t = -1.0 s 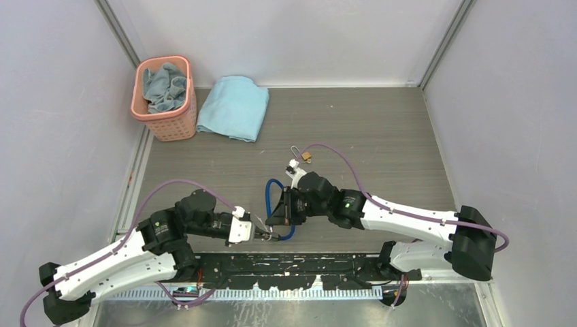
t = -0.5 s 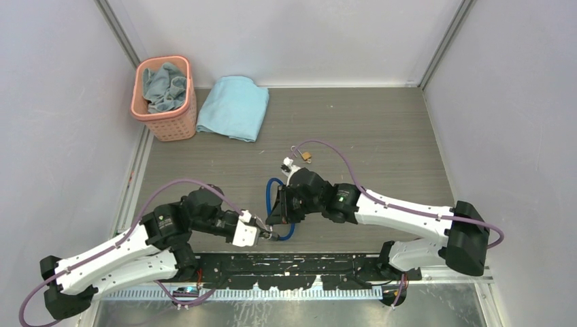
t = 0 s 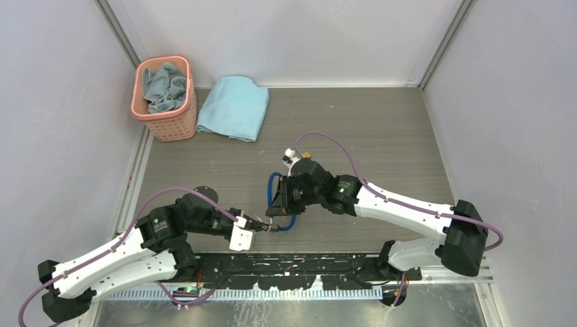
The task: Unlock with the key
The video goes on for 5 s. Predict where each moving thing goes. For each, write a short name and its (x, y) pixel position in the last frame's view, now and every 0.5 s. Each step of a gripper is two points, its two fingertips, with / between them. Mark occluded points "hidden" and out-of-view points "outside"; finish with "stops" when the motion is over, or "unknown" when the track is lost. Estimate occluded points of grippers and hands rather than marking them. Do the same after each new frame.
blue cable lock: (281, 202) (285, 197) (295, 184) (313, 183) (320, 183) (327, 182) (332, 184) stops
small silver key: (264, 228) (263, 227) (270, 220) (284, 235) (288, 238) (288, 238) (288, 238) hidden hidden hidden hidden
robot's left gripper: (264, 225)/(264, 227) (265, 225)/(264, 227) (266, 214)/(266, 220) (264, 193)/(272, 213) (249, 184)/(270, 205) (257, 196)/(277, 209) (287, 209)/(302, 221) (301, 217)/(307, 221) (287, 208)/(293, 212) (280, 207)/(286, 211) (276, 206)/(290, 215)
robot's right gripper: (268, 213)/(270, 213) (276, 196)/(278, 196) (300, 169)/(303, 169) (327, 158)/(330, 158) (330, 159)/(333, 159) (350, 177)/(353, 178) (353, 188)/(355, 189) (353, 190)/(355, 191) (348, 197)/(350, 198) (352, 200)/(358, 203) (361, 195)/(378, 207)

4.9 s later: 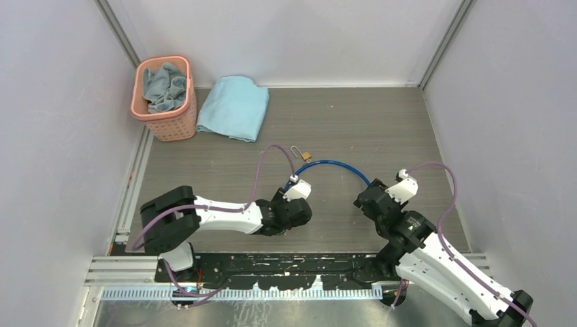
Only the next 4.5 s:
robot's left gripper: (277, 207)/(289, 214) (274, 200)/(297, 214) (233, 179)/(262, 186) (200, 178)/(230, 181) (179, 175)/(208, 173) (177, 173)/(203, 168) (182, 166)/(207, 162) (182, 162)/(208, 158) stops
robot's right gripper: (360, 196)/(377, 207) (364, 186)/(385, 201) (359, 169)/(384, 180) (342, 155)/(371, 161) (356, 154)/(384, 161) (363, 149)/(390, 156) (377, 147)/(401, 156) (376, 142)/(401, 152) (374, 156)/(398, 165) (375, 156)/(398, 164)

